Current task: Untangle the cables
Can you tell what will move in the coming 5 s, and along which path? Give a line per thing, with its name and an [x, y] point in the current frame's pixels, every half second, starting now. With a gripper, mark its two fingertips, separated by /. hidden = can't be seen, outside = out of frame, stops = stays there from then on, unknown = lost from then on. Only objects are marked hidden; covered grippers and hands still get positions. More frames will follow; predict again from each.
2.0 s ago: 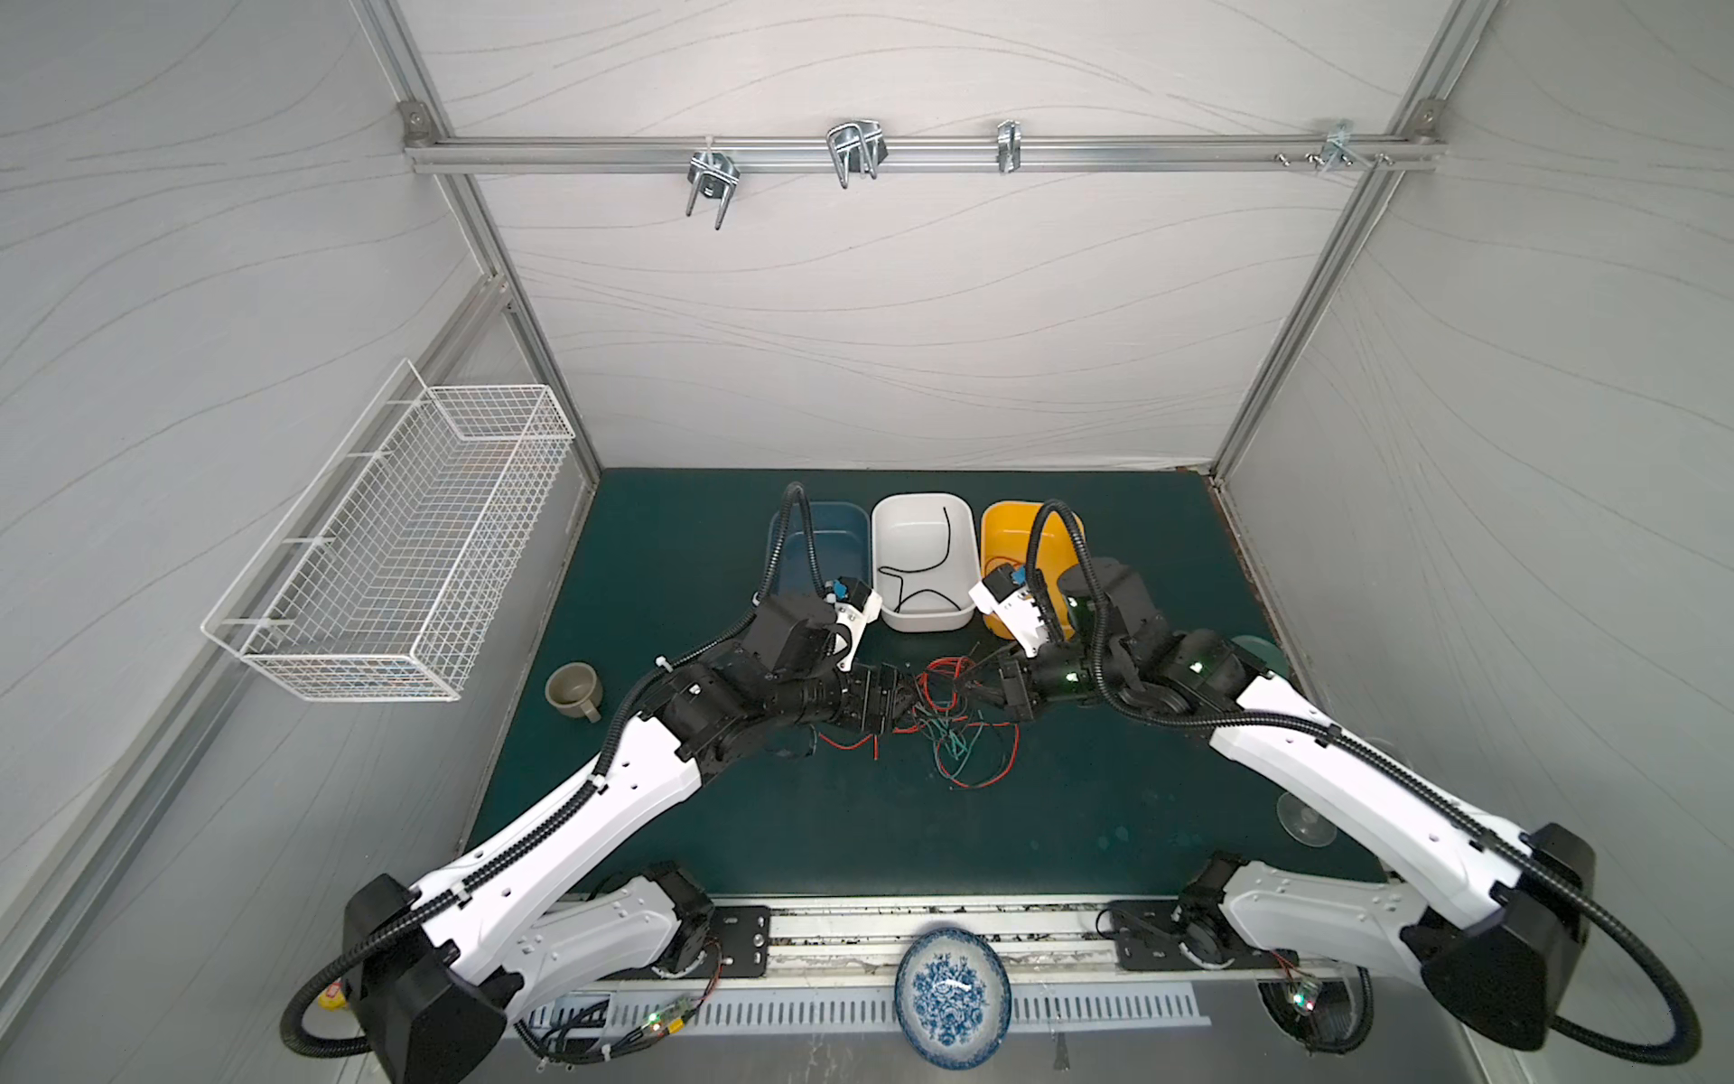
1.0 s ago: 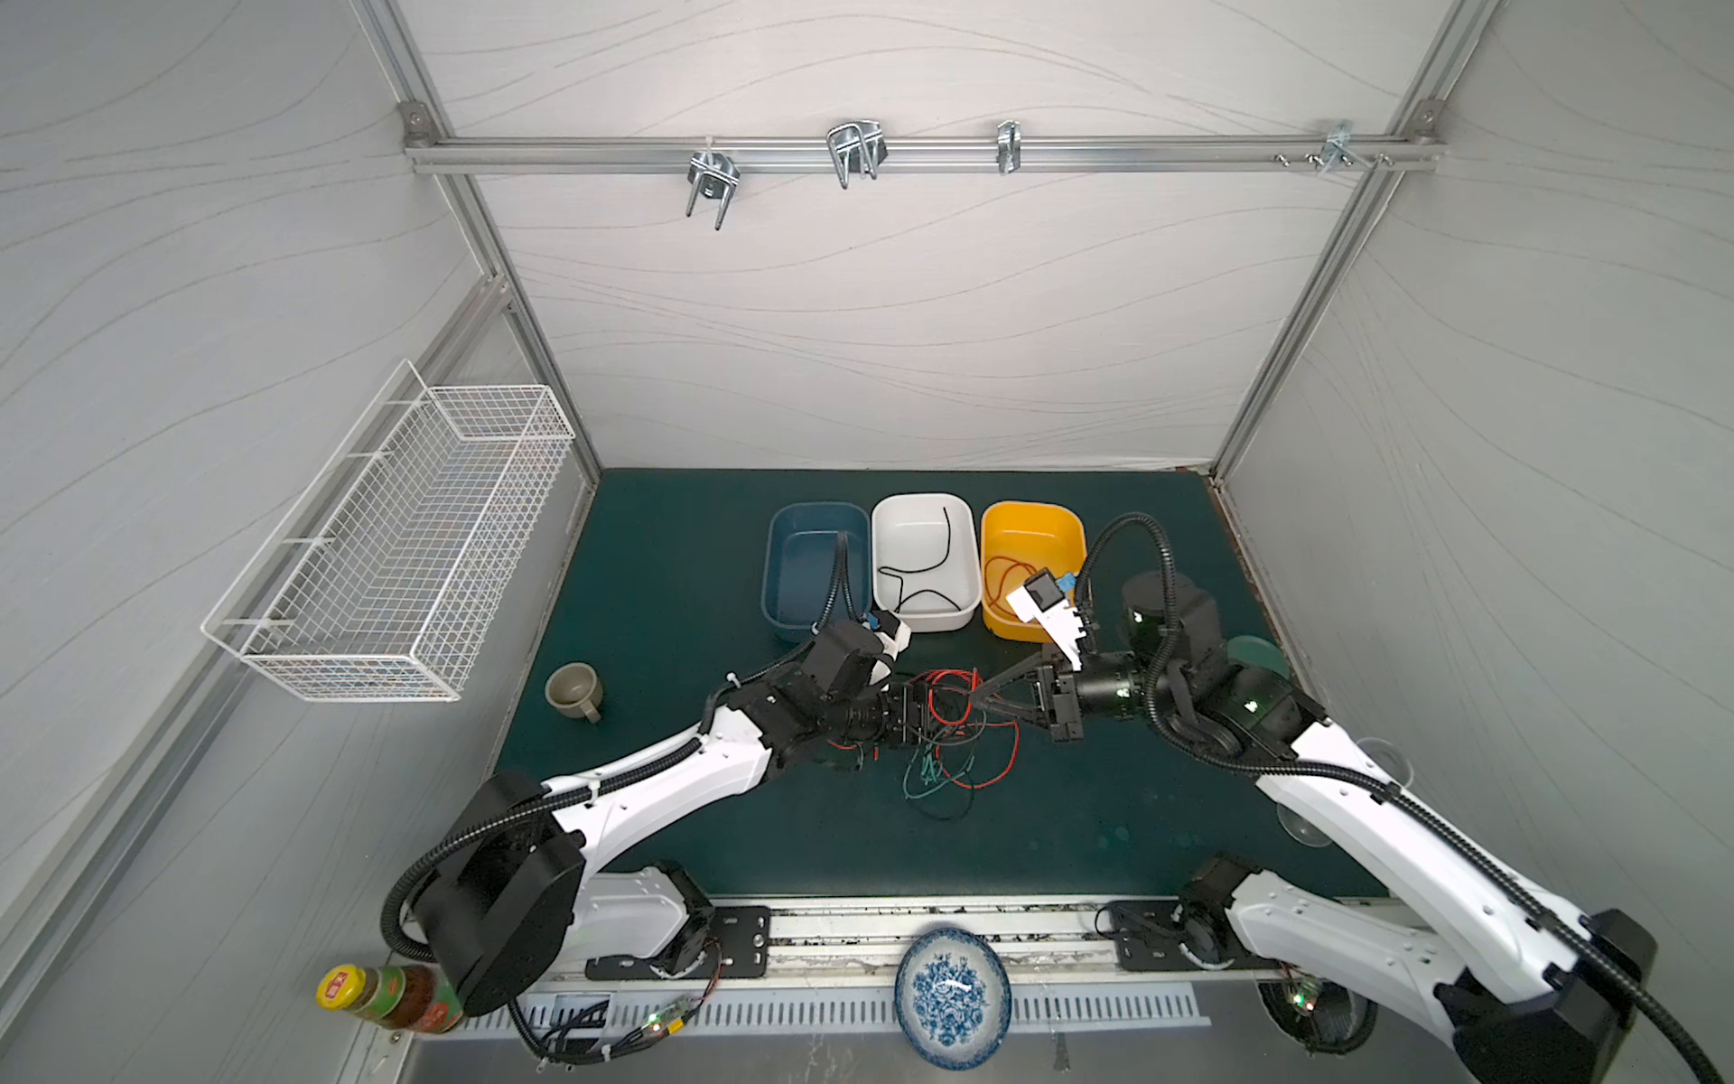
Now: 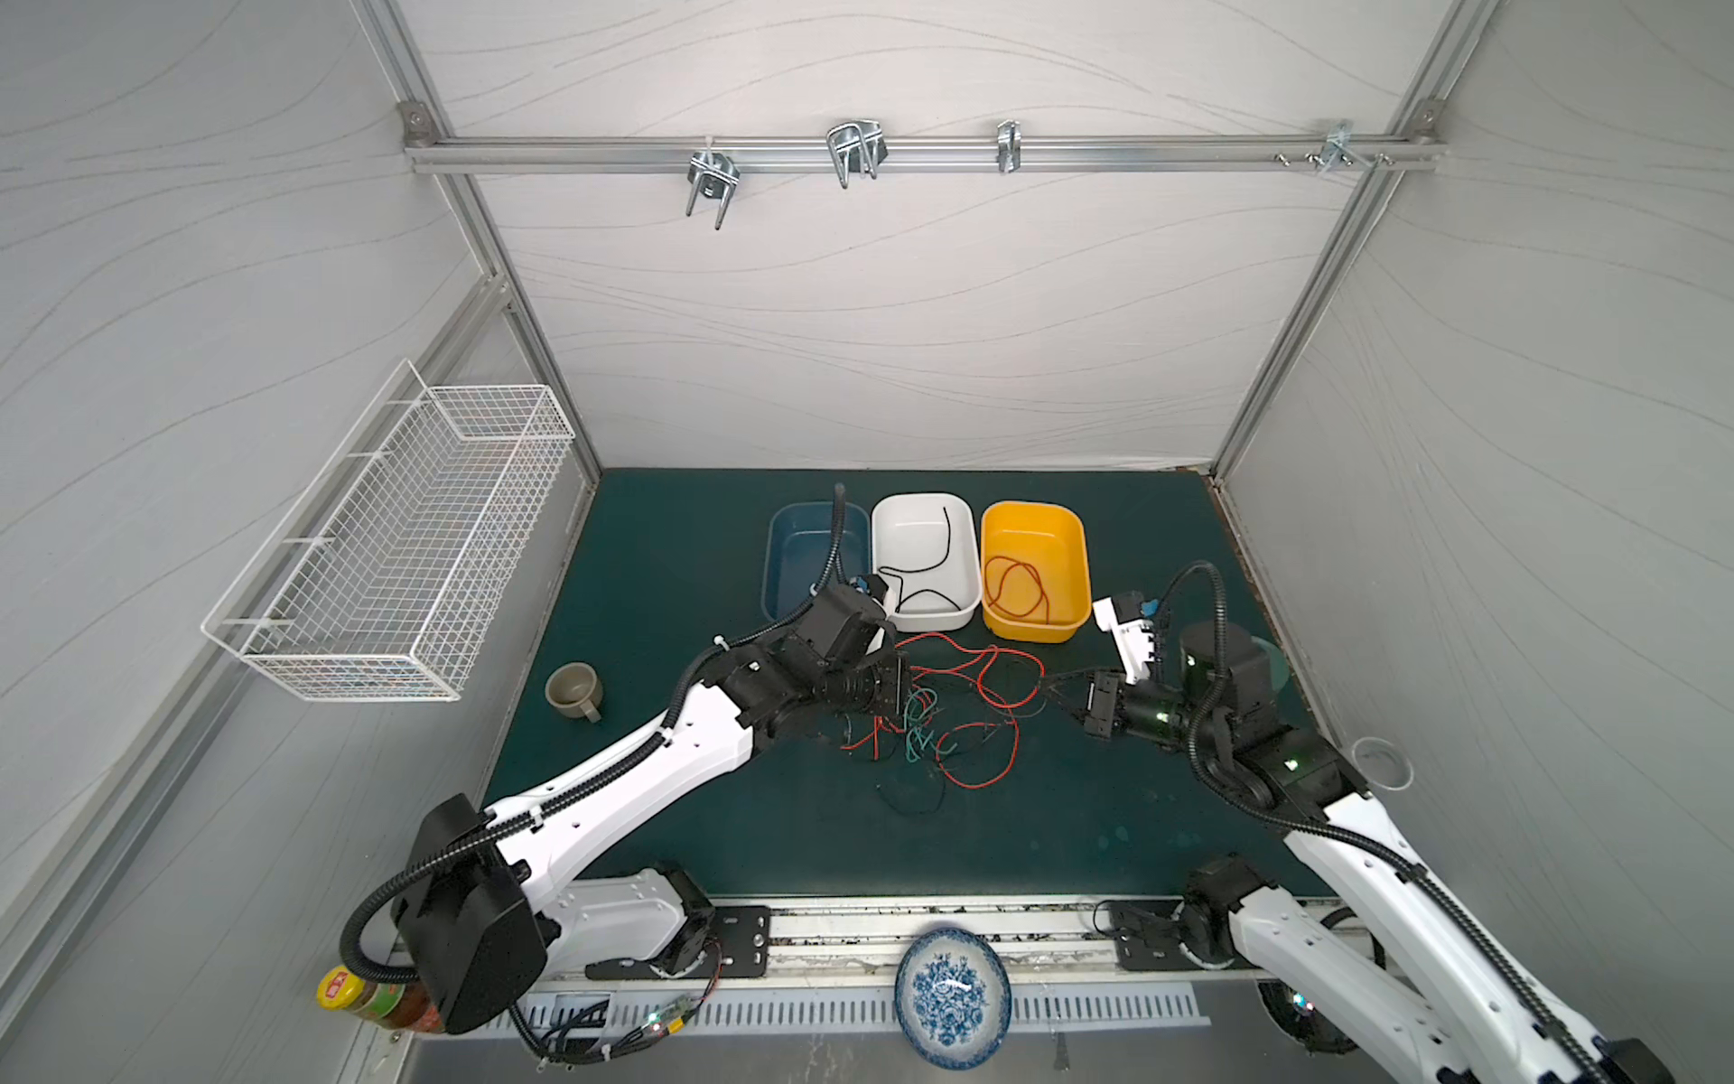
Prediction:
red cable: [978, 672] [956, 703] [945, 724] [943, 735] [964, 720] [1003, 682] [1025, 633] [1006, 650] [992, 662] [986, 668] [980, 676]
green cable: [927, 729] [916, 738] [913, 745] [919, 749] [921, 758] [921, 771] stops
black cable: [894, 767] [878, 787] [870, 800] [870, 807] [870, 815] stops
left gripper: [905, 696]/[905, 707] [909, 700]/[907, 711] [910, 703]/[908, 713] [910, 704]/[908, 715] [912, 705]/[909, 715] [914, 705]/[912, 715] [928, 704]/[924, 720] [958, 703]/[952, 732] [982, 706]/[974, 739] [984, 713]/[978, 734] [963, 713]/[961, 724]
right gripper: [1049, 688]/[1049, 696] [1025, 696]/[1025, 704] [1000, 696]/[1000, 704] [976, 689]/[976, 697] [993, 659]/[993, 667] [1048, 609]/[1048, 617] [1069, 577]/[1069, 585] [1046, 590]/[1046, 598] [1030, 598]/[1030, 606] [1023, 612]/[1023, 621] [1019, 637]/[1020, 648]

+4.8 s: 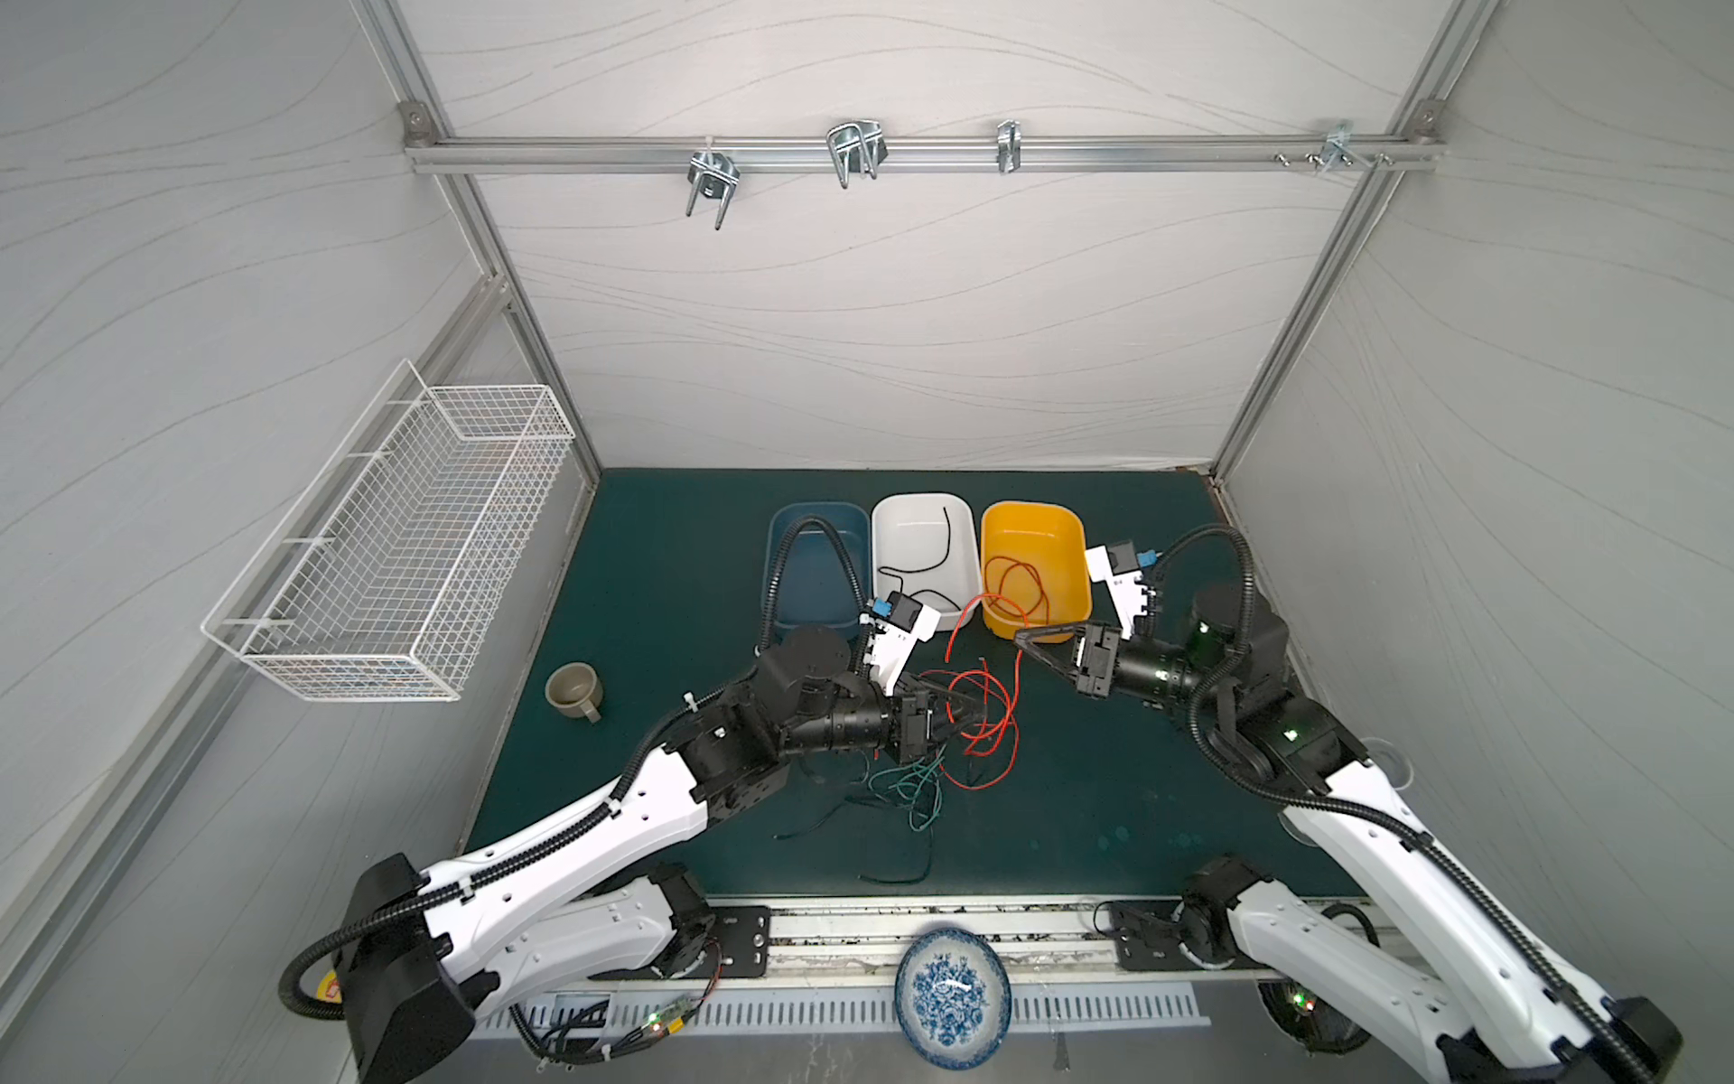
red cable: [981, 677] [979, 673] [1000, 631] [1029, 577] [1029, 578] [1027, 588] stops
left gripper: [965, 718]/[962, 729] [959, 702]/[958, 713] [1000, 646]/[998, 657] [1047, 563]/[1044, 574] [1049, 559]/[1046, 568] [1043, 575]/[1040, 583] [1051, 566]/[1035, 583] [1029, 540]/[1016, 563] [930, 600]/[919, 638] [828, 686]/[821, 727] [792, 726]/[787, 765]
right gripper: [1016, 634]/[1016, 642] [1024, 642]/[1028, 659] [1079, 645]/[1095, 686] [1129, 667]/[1149, 725] [1153, 686]/[1172, 754] [1157, 688]/[1176, 759] [1157, 688]/[1176, 759] [1142, 689]/[1162, 758] [1096, 695]/[1122, 754] [1013, 731]/[1029, 782] [942, 755]/[952, 799]

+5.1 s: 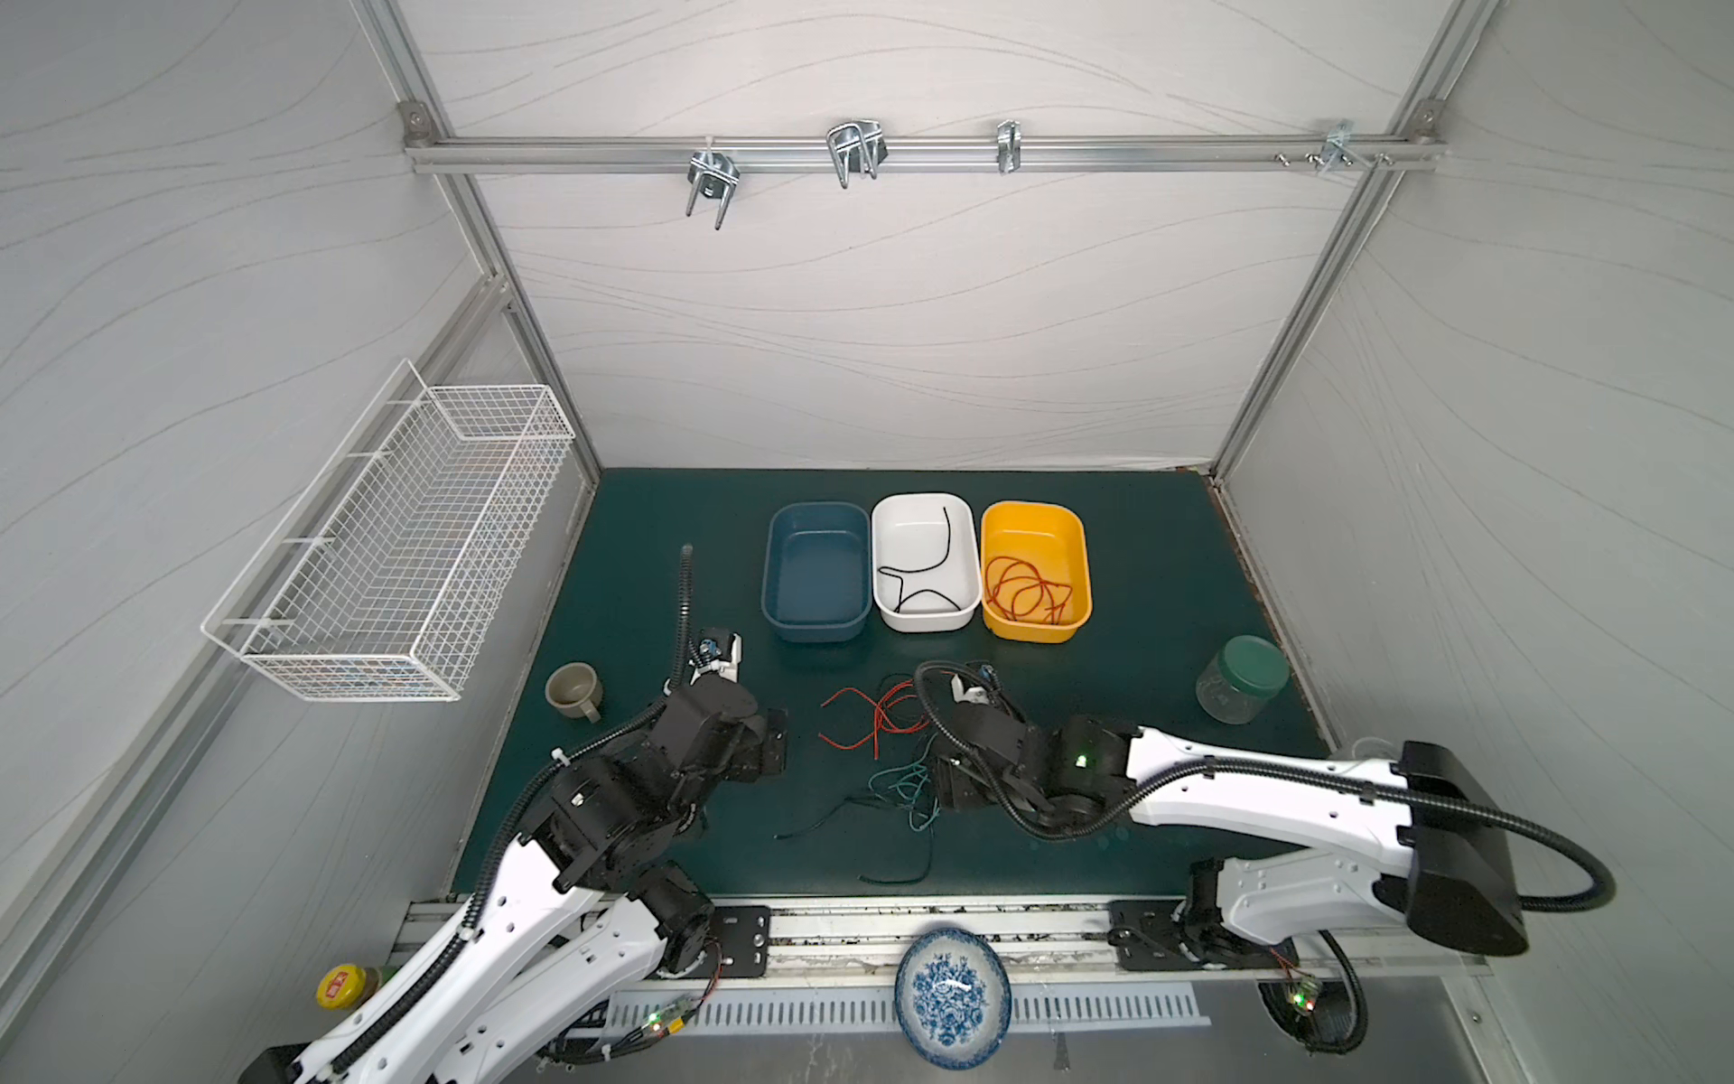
green cable: [918, 778] [918, 778] [918, 774] [914, 755] [922, 724] [943, 705] [932, 713] stops
black cable: [872, 827] [873, 825] [878, 814] [893, 778] [916, 707] [939, 629] [938, 584] [942, 550] [946, 496] [937, 520] [929, 547]
right gripper: [929, 759]/[937, 802] [925, 760]/[932, 792] [941, 753]/[943, 764] [944, 699]/[947, 710] [954, 634]/[956, 645] [963, 567]/[963, 578] [967, 525]/[967, 533] [964, 490]/[965, 498] [962, 428]/[965, 436] [943, 467]/[946, 475] [927, 512]/[929, 520]

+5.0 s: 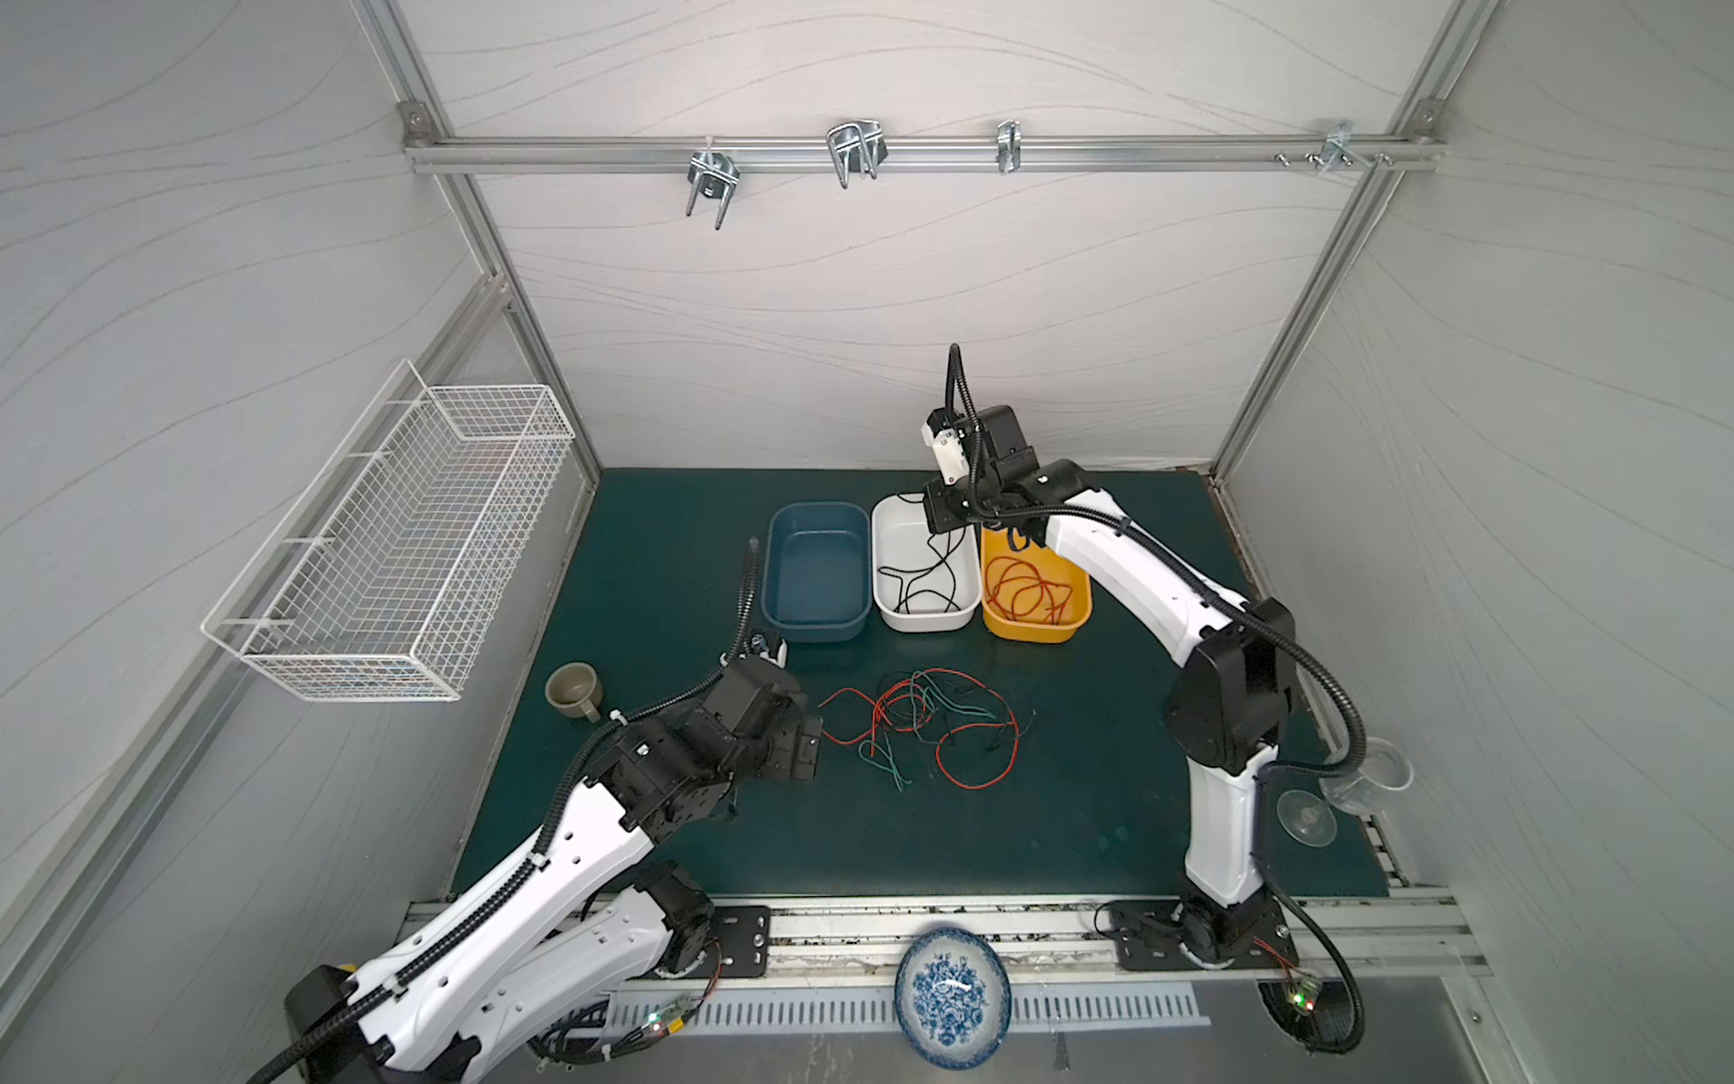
left gripper: [821, 732]/[813, 778] [821, 732]/[813, 778] [821, 732]/[813, 778] [821, 732]/[813, 778] [821, 732]/[813, 778] [826, 732]/[816, 780] [883, 734]/[870, 780] [929, 724]/[920, 763] [952, 713]/[941, 751] stops
right gripper: [927, 512]/[929, 520] [929, 534]/[932, 542] [924, 558]/[927, 569] [918, 545]/[927, 569] [913, 528]/[924, 556] [956, 640]/[973, 680] [1063, 671]/[1086, 728] [1097, 691]/[1123, 750] [1110, 692]/[1134, 758] stops

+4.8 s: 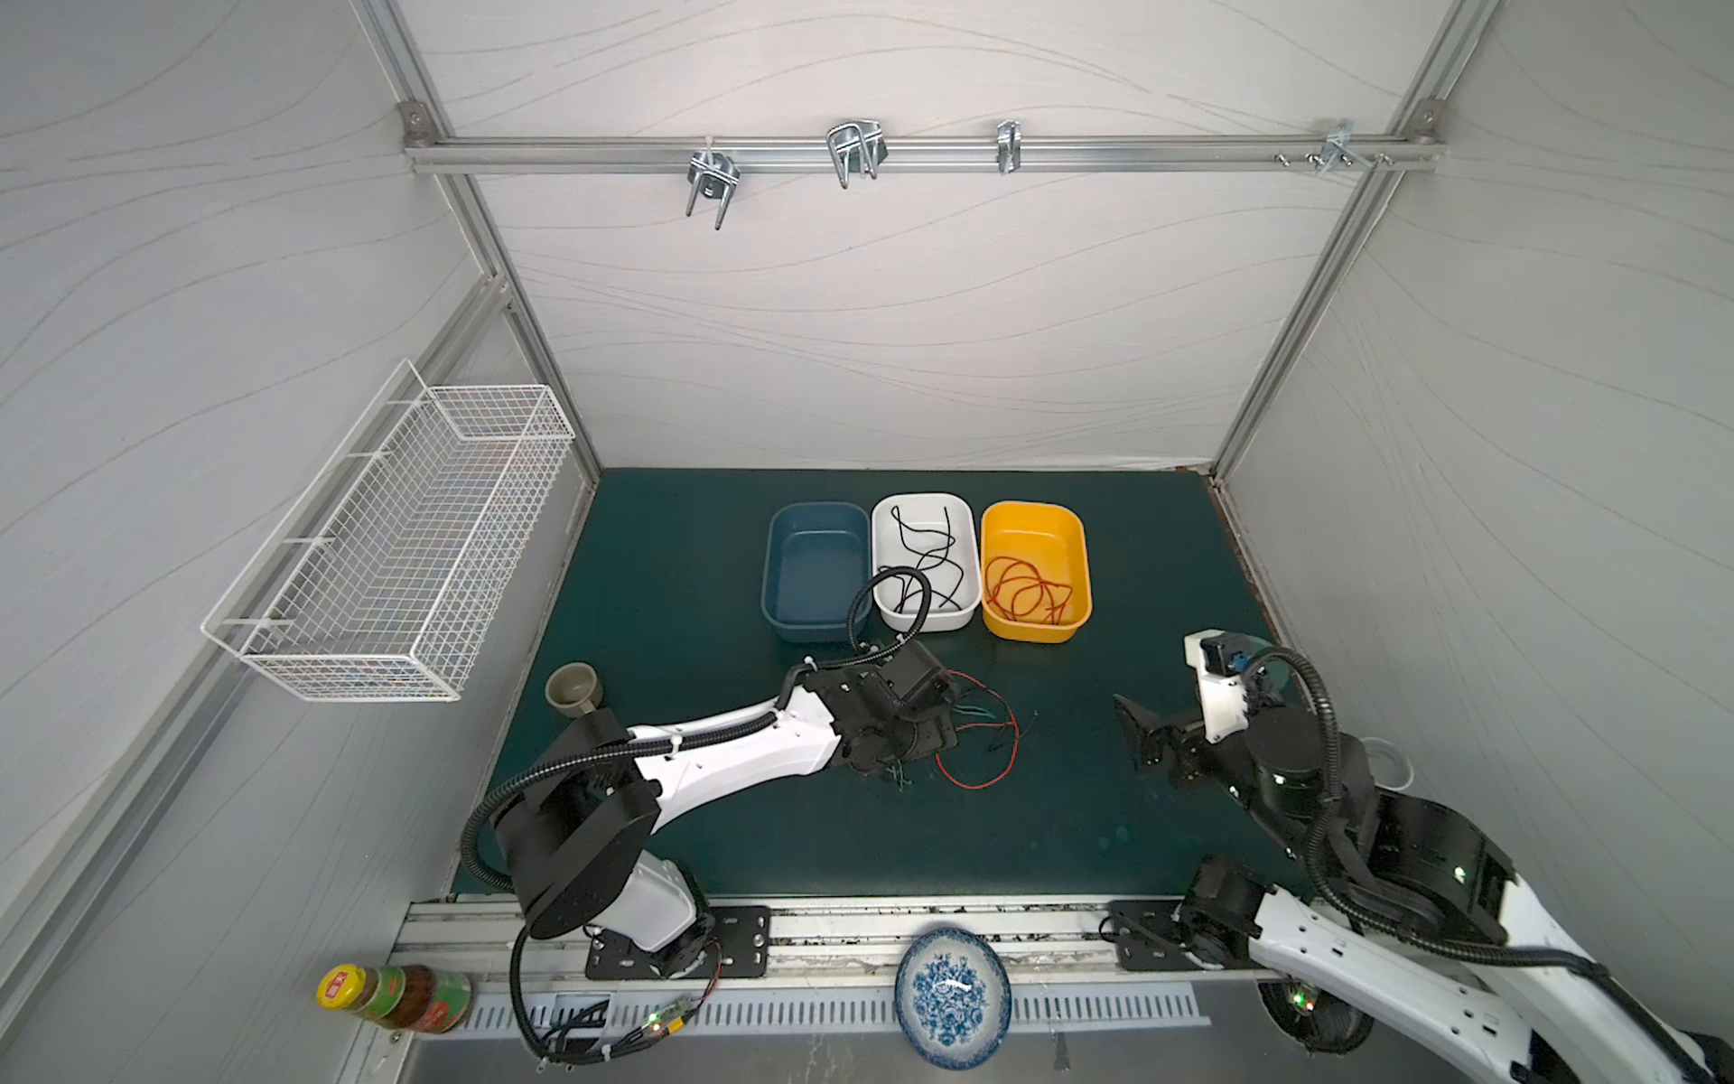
black cable: [946, 707] [946, 707] [944, 705] [939, 705] [927, 705] [913, 694] [915, 658] [921, 618] [933, 574] [927, 550] [927, 559]
left gripper: [954, 713]/[943, 748] [941, 717]/[933, 742] [930, 722]/[924, 736] [927, 720]/[921, 731] [918, 708]/[913, 717] [907, 688]/[902, 696] [900, 644]/[896, 654] [902, 596]/[899, 607] [926, 540]/[920, 550] [933, 508]/[925, 513] [936, 527]/[928, 533]

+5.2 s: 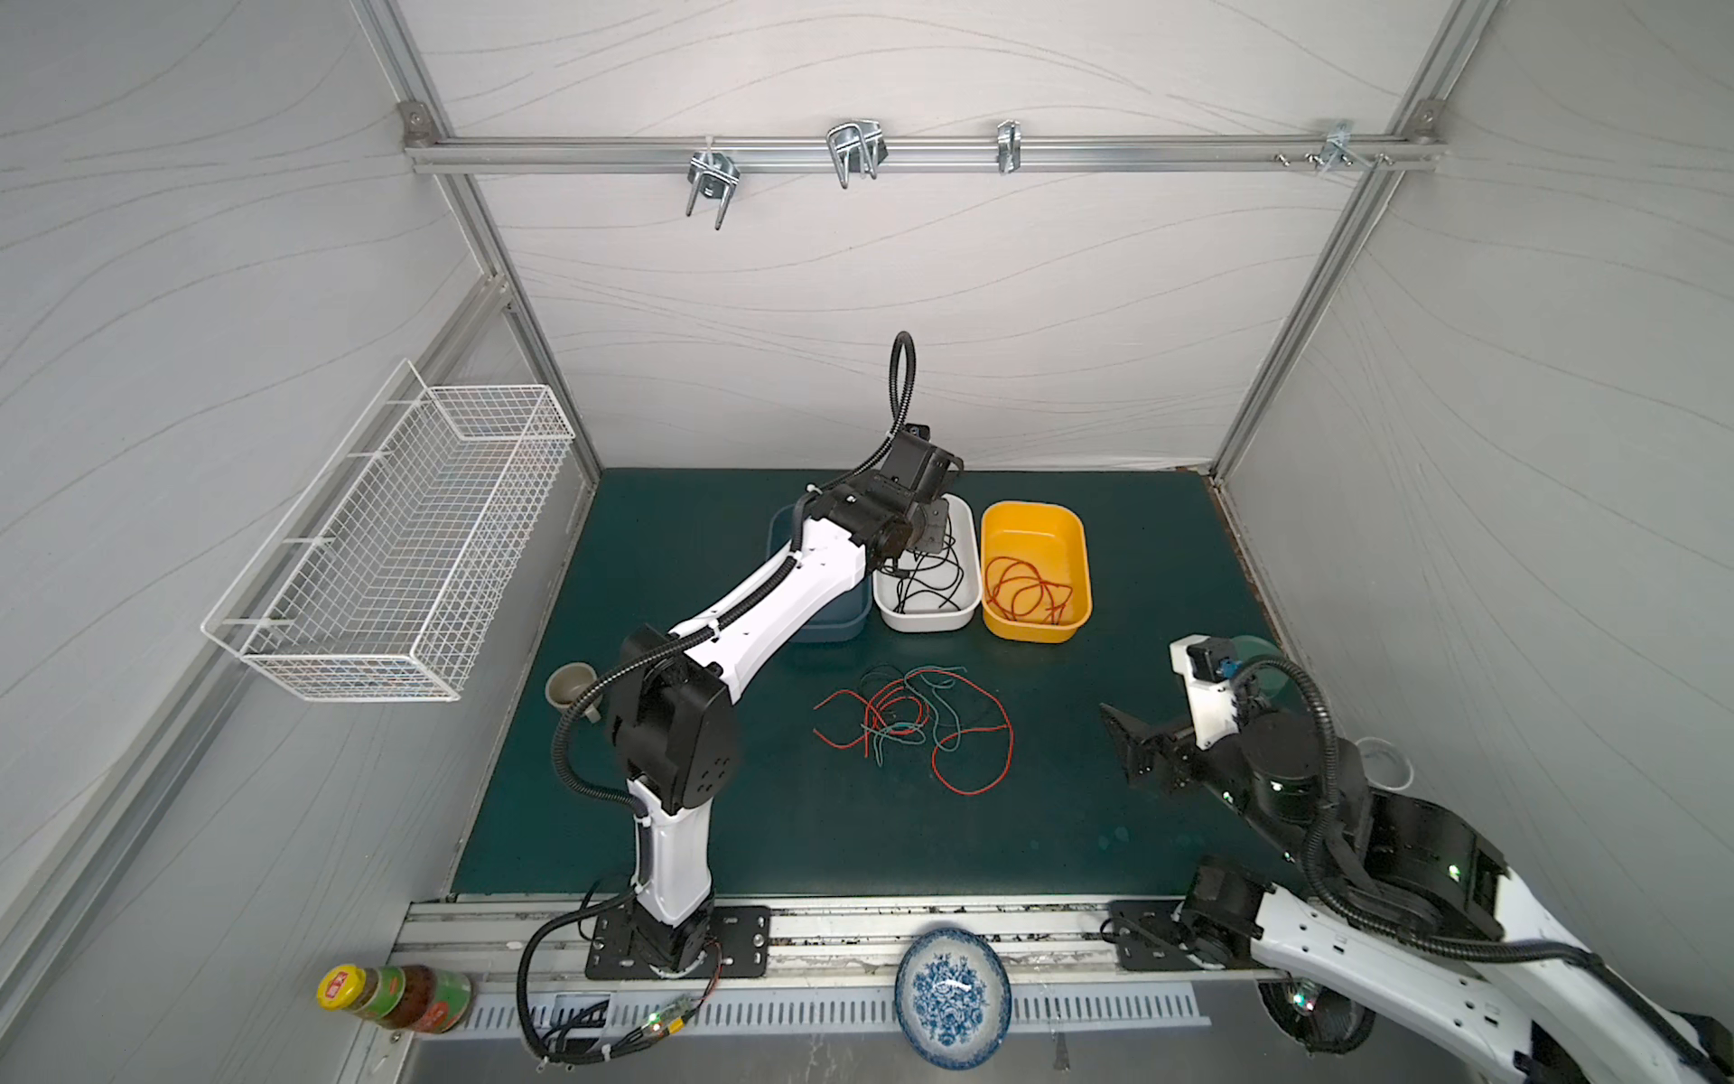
left gripper: [937, 542]/[929, 547] [940, 568]/[931, 573] [942, 582]/[932, 587] [948, 582]/[927, 584] [954, 564]/[926, 562] [947, 545]/[917, 543] [880, 589]/[861, 612] [819, 688]/[808, 728] [807, 702]/[796, 743] stops
right gripper: [1100, 705]/[1127, 772] [1098, 705]/[1127, 774] [1097, 705]/[1127, 775] [1096, 706]/[1127, 777] [1095, 707]/[1127, 778] [1085, 707]/[1116, 776] [1066, 715]/[1095, 776] [1042, 728]/[1065, 781] [998, 755]/[1014, 797] [990, 745]/[1003, 779] [998, 741]/[1009, 771]

